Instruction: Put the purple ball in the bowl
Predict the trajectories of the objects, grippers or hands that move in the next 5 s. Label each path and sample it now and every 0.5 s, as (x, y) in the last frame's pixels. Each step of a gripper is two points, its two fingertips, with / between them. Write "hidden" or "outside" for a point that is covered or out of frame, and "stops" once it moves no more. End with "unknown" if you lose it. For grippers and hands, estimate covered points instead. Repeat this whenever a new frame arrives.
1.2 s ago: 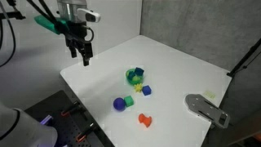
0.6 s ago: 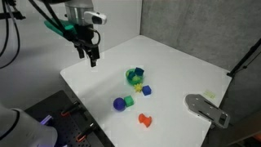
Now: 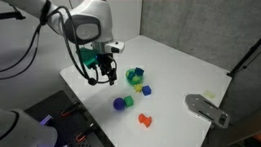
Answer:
purple ball: (119, 104) (119, 104) (119, 104) (119, 104) (120, 103) (120, 101) (120, 99) (128, 86) (135, 77) (137, 75) (137, 76)
gripper: (111, 85)/(104, 76) (118, 98)/(113, 89) (122, 105)/(117, 95) (121, 103)/(117, 93) (119, 106)/(115, 96) (120, 109)/(116, 101) (120, 103)/(117, 97) (128, 89)/(124, 84) (136, 79)/(132, 74) (137, 77)/(134, 73) (137, 80)/(133, 75)

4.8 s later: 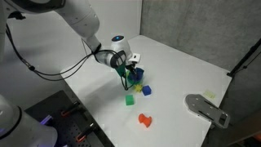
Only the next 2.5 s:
gripper: (137, 79)/(133, 74) (137, 81)/(132, 74) (138, 78)/(132, 72) (135, 72)/(129, 65) (128, 75)/(123, 68) (122, 79)/(114, 71)

